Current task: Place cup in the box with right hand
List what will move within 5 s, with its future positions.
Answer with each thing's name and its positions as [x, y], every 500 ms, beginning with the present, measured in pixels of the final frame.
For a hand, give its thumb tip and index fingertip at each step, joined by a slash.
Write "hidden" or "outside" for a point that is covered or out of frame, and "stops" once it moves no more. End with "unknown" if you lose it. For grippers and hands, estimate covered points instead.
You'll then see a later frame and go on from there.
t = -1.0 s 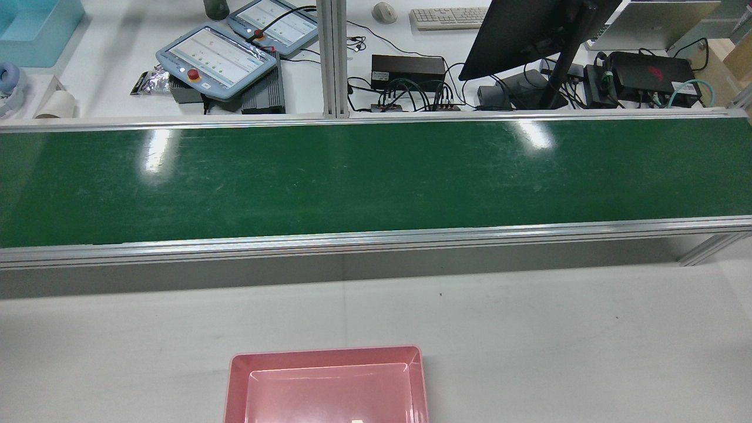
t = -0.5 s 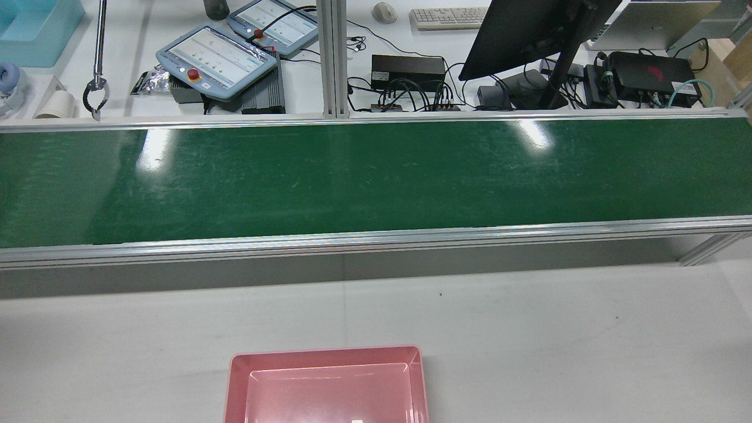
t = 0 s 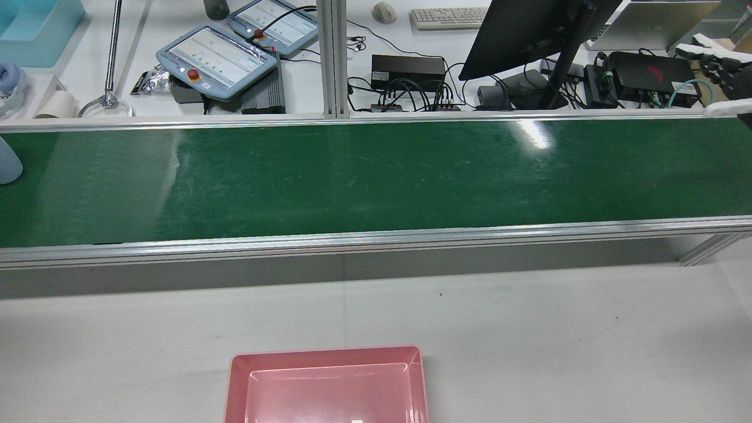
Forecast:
blue plastic cup: [2, 157] [50, 148] [118, 146] [183, 144] [248, 142] [315, 140] [381, 138] [444, 136] [503, 135] [560, 134] [602, 133]
metal reacher grabber tool: [112, 66] [116, 65] [116, 64] [110, 65] [104, 66] [121, 65] [130, 64] stops
right robot hand: [704, 112]/[677, 48] [618, 123]/[598, 62] [587, 131]/[570, 73] [587, 137]/[572, 81] [588, 144]/[574, 89] [597, 152]/[576, 92] [590, 150]/[579, 94] [585, 147]/[578, 90] [575, 156]/[568, 100] [572, 163]/[566, 105] [586, 164]/[575, 116]

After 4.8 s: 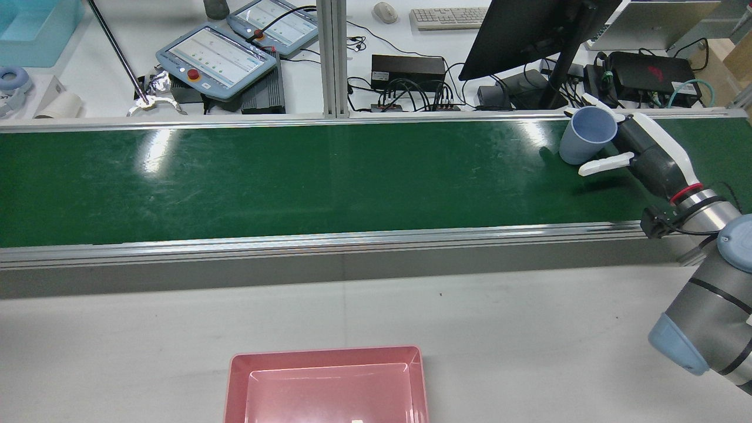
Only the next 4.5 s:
blue plastic cup: [587, 134] [618, 132] [639, 90] [523, 146] [406, 266] [373, 333] [358, 385] [350, 422] [363, 422] [379, 422]
right robot hand: [579, 172]/[565, 112] [593, 155]/[586, 121] [608, 119]/[602, 81] [497, 182]/[482, 141] [389, 305]/[366, 263] [366, 361]/[331, 299] [361, 396]/[314, 311] [365, 364]/[322, 269] [494, 204]/[475, 119] [628, 125]/[618, 57]

